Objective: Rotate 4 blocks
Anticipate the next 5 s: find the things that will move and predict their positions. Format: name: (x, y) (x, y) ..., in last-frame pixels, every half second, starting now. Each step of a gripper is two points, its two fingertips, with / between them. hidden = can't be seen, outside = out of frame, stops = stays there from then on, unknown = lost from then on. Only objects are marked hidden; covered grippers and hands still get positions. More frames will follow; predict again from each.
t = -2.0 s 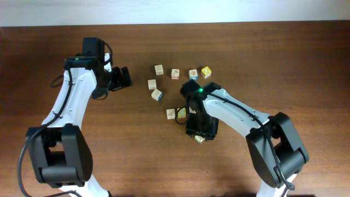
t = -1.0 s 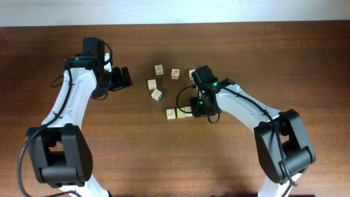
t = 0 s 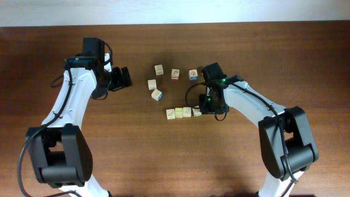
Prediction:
cream picture block: (171, 114) (165, 115) (161, 115) (161, 115) (161, 115) (161, 115) (161, 115) (163, 115) (164, 117) stops
yellow-faced wooden block: (179, 113) (173, 113) (170, 114) (170, 114) (170, 114) (170, 114) (170, 114) (171, 115) (173, 120) (173, 124) (173, 124)
pale wooden block: (187, 112) (181, 112) (178, 113) (178, 113) (178, 113) (178, 113) (178, 113) (180, 113) (180, 115) (179, 117) hidden
green-edged wooden block: (197, 111) (189, 112) (186, 113) (186, 113) (186, 113) (186, 113) (186, 113) (188, 113) (188, 114) (187, 115) hidden
robot's left gripper: (107, 91)/(130, 82) (107, 91)/(130, 82) (107, 91)/(130, 82) (107, 91)/(130, 82) (107, 91)/(130, 82) (111, 90)/(131, 82) (154, 107)/(154, 107) (159, 115)/(159, 115) (161, 111)/(161, 111) (153, 109)/(153, 109) (133, 94)/(133, 94)
robot's right gripper: (203, 109)/(210, 109) (191, 114)/(199, 113) (168, 99)/(178, 98) (168, 107)/(178, 105) (168, 107)/(177, 105) (209, 86)/(217, 86) (203, 104)/(203, 104) (196, 112)/(196, 112) (193, 113)/(194, 113) (191, 112)/(192, 112) (173, 122)/(174, 122)

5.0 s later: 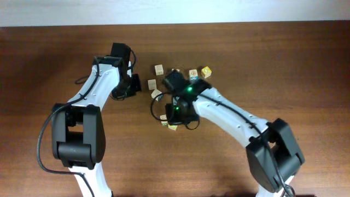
cream picture block: (165, 119) (163, 119) (160, 119) (160, 119) (160, 119) (160, 119) (157, 119) (156, 119) (157, 119) (158, 119) (160, 118)
yellow-faced wooden block: (173, 124) (172, 123) (170, 119) (170, 119) (170, 118) (170, 118) (166, 118) (164, 118) (165, 118) (166, 118) (168, 118)
robot's left gripper: (134, 94)/(134, 94) (127, 94)/(130, 93) (128, 94)/(130, 94) (141, 105)/(141, 105) (141, 101)/(141, 101) (140, 102)/(140, 102) (140, 103)/(140, 103) (132, 92)/(132, 92) (142, 109)/(142, 109) (152, 120)/(152, 120) (157, 117)/(157, 117)
robot's right gripper: (174, 121)/(176, 121) (170, 121)/(174, 121) (165, 116)/(169, 115) (191, 105)/(194, 105) (174, 107)/(177, 106) (187, 102)/(192, 102) (186, 117)/(190, 116) (199, 96)/(203, 97) (202, 99)/(204, 99) (191, 111)/(192, 111) (191, 116)/(192, 116)

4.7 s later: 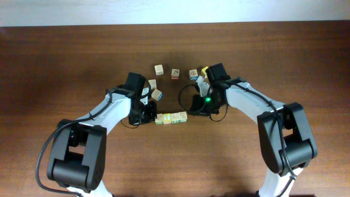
yellow-faced wooden block: (167, 118) (168, 118) (170, 118) (170, 118) (170, 118) (168, 117) (165, 116) (159, 115) (158, 116) stops
pale wooden block: (175, 118) (177, 118) (178, 118) (178, 118) (178, 118) (177, 117) (173, 115) (164, 113) (160, 114) (157, 114) (155, 114)
green-edged wooden block: (183, 117) (185, 117) (186, 117) (186, 117) (186, 117) (185, 116) (181, 114) (170, 111) (162, 111) (157, 111) (155, 111)
robot's left gripper: (154, 120)/(154, 120) (158, 117)/(158, 117) (157, 118)/(157, 118) (157, 119)/(157, 119) (157, 119)/(157, 119) (157, 119)/(157, 119) (154, 118)/(154, 118) (148, 118)/(148, 118) (152, 117)/(152, 117) (138, 112)/(138, 112) (137, 112)/(137, 112)
robot's right gripper: (189, 113)/(190, 113) (192, 116)/(192, 116) (192, 116)/(192, 116) (191, 116)/(192, 116) (193, 117)/(193, 117) (191, 117)/(191, 117) (186, 114)/(186, 114) (172, 109)/(172, 109) (162, 112)/(162, 112) (157, 108)/(157, 108) (156, 106)/(159, 106)

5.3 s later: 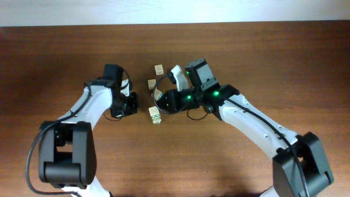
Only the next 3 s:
robot's left gripper: (137, 112)/(137, 112) (102, 83)/(131, 81) (102, 83)/(131, 81) (102, 83)/(131, 81) (102, 83)/(131, 81) (100, 113)/(130, 122) (100, 120)/(129, 127)
robot's right gripper: (157, 105)/(160, 104) (232, 122)/(264, 115) (254, 108)/(287, 104) (242, 122)/(270, 118) stops

